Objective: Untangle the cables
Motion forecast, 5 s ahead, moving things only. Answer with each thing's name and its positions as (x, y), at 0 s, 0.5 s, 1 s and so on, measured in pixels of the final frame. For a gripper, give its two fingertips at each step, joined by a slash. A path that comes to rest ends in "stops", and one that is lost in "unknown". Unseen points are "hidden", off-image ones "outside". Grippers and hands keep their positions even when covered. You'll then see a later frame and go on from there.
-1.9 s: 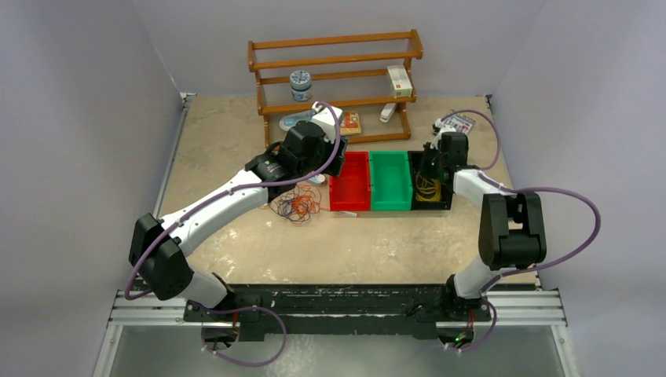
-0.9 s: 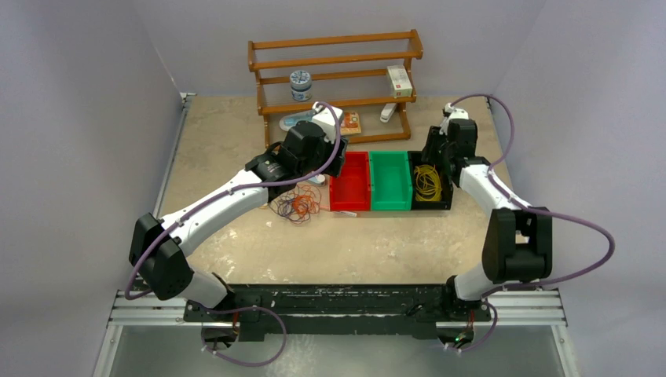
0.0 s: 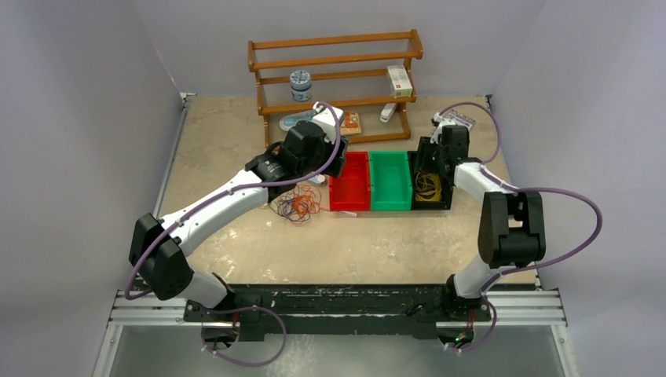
robot's right gripper: (413, 163)/(425, 164) (420, 155)/(434, 156) (423, 156)/(438, 157) (417, 161)/(429, 165) (416, 158)/(426, 162) (421, 157)/(424, 158) (422, 166)/(423, 167) (424, 161)/(434, 164) (431, 160)/(444, 165) (427, 186)/(438, 191) (423, 187)/(432, 191)

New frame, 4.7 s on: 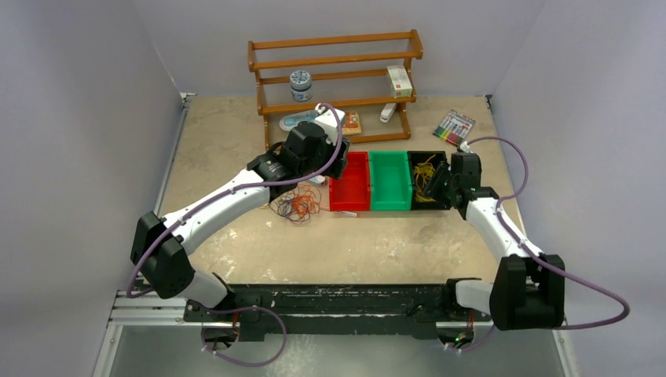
robot's right gripper: (424, 189)/(434, 194) (423, 188)/(427, 191) (422, 187)/(423, 187) (428, 172)/(438, 177) (424, 159)/(434, 163) (417, 150)/(425, 152) (419, 151)/(421, 151) (420, 153)/(420, 153) (421, 160)/(421, 160) (420, 162)/(422, 163) (423, 146)/(433, 149)

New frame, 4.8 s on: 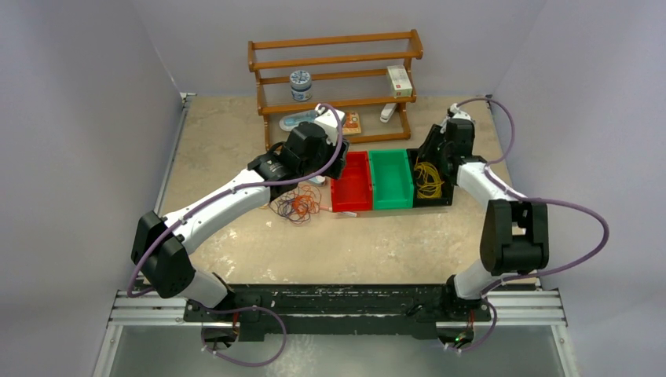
red bin: (352, 181) (352, 181) (352, 181) (352, 181) (352, 181) (352, 181) (352, 181) (349, 181) (344, 181) (337, 180) (337, 180)
green bin: (391, 179) (391, 179) (391, 179) (391, 179) (391, 179) (391, 179) (391, 179) (389, 180) (384, 180) (378, 181) (378, 181)
coiled yellow cable: (429, 181) (429, 180) (428, 180) (428, 180) (428, 180) (428, 180) (428, 181) (426, 182) (422, 184) (416, 187) (416, 187)
robot's left gripper: (325, 154)/(344, 163) (325, 154)/(344, 163) (327, 156)/(346, 164) (327, 156)/(345, 164) (326, 155)/(345, 164) (326, 155)/(345, 164) (326, 155)/(345, 164) (326, 155)/(345, 164) (322, 153)/(341, 160) (279, 161)/(303, 161) (254, 183)/(275, 179)
robot's right gripper: (420, 149)/(429, 152) (430, 155)/(440, 159) (427, 187)/(436, 192) (427, 186)/(432, 189) (426, 186)/(428, 187) (429, 170)/(439, 175) (414, 172)/(432, 176) (405, 178)/(421, 180) (389, 183)/(404, 184) (401, 167)/(419, 169) (396, 163)/(413, 163)

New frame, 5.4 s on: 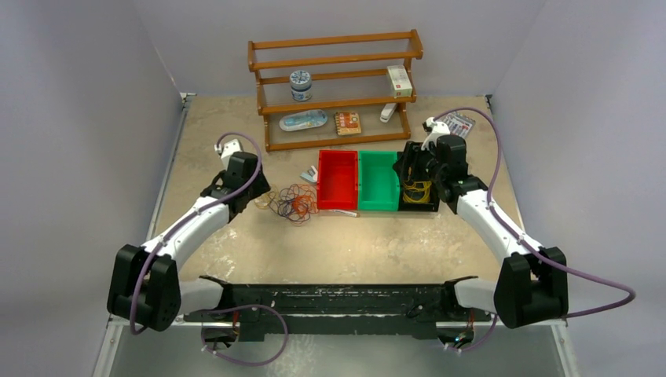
thin yellow cable: (265, 199) (267, 198) (265, 191) (263, 176) (265, 155) (272, 141) (273, 132) (271, 124) (267, 117) (265, 113) (278, 114)
robot's left gripper: (247, 190)/(263, 183) (257, 192)/(265, 189) (258, 194)/(259, 193) (246, 157)/(247, 157) (251, 141)/(252, 141) (256, 130)/(257, 130) (260, 123)/(261, 123) (260, 113)/(261, 113) (255, 97)/(256, 97) (244, 92)/(246, 91) (219, 95)/(220, 95)
robot's right gripper: (394, 165)/(410, 165) (394, 165)/(410, 165) (394, 165)/(410, 165) (396, 156)/(413, 157) (388, 148)/(405, 144) (330, 152)/(342, 140) (291, 151)/(300, 136) (275, 141)/(281, 132) (278, 138)/(279, 137) (293, 152)/(293, 152) (324, 132)/(324, 132)

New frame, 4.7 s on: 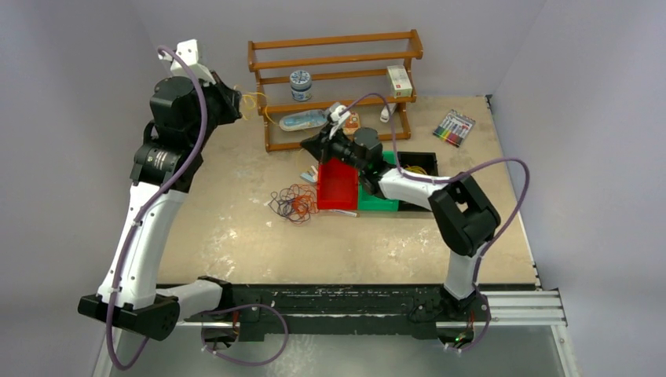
thin yellow cable: (264, 111) (285, 116) (308, 119) (331, 132) (373, 150) (414, 164) (422, 173) (420, 177) stops
robot's left gripper: (238, 92)/(239, 92) (217, 99)/(219, 99) (237, 110)/(238, 110) (275, 123)/(276, 123) (342, 141)/(343, 141) (402, 148)/(403, 148) (421, 165)/(422, 165) (418, 166)/(419, 167) (405, 162)/(413, 164) (384, 143)/(394, 145) (320, 140)/(332, 141)
robot's right gripper: (301, 142)/(301, 142) (330, 128)/(330, 128) (358, 113)/(358, 113) (369, 112)/(369, 112) (394, 135)/(394, 135) (432, 142)/(432, 142) (439, 146)/(439, 146) (437, 153)/(437, 153) (444, 154)/(444, 154) (438, 157)/(438, 157) (431, 159)/(431, 159)

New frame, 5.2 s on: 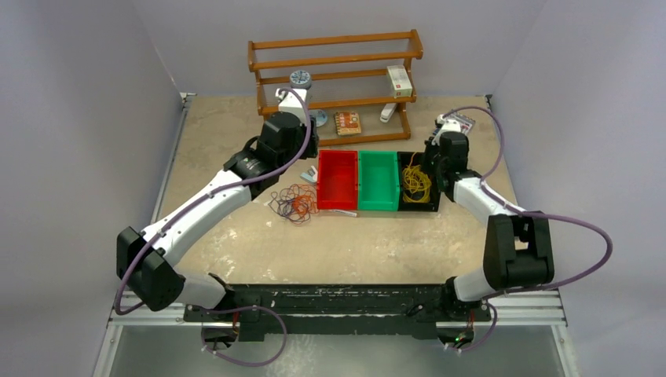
robot's left gripper: (304, 137)/(317, 138) (294, 140)/(308, 142) (295, 141)/(308, 143) (295, 142)/(309, 144) (295, 142)/(309, 144) (295, 144)/(308, 146) (296, 146)/(309, 148) (297, 147)/(310, 149) stops
robot's right gripper: (422, 159)/(422, 159) (422, 167)/(422, 167) (419, 167)/(426, 167) (422, 154)/(435, 154) (405, 162)/(419, 161) (410, 169)/(411, 169) (408, 173)/(408, 173) (408, 175)/(408, 175) (410, 177)/(411, 177) (405, 159)/(415, 158) (414, 151)/(426, 151)

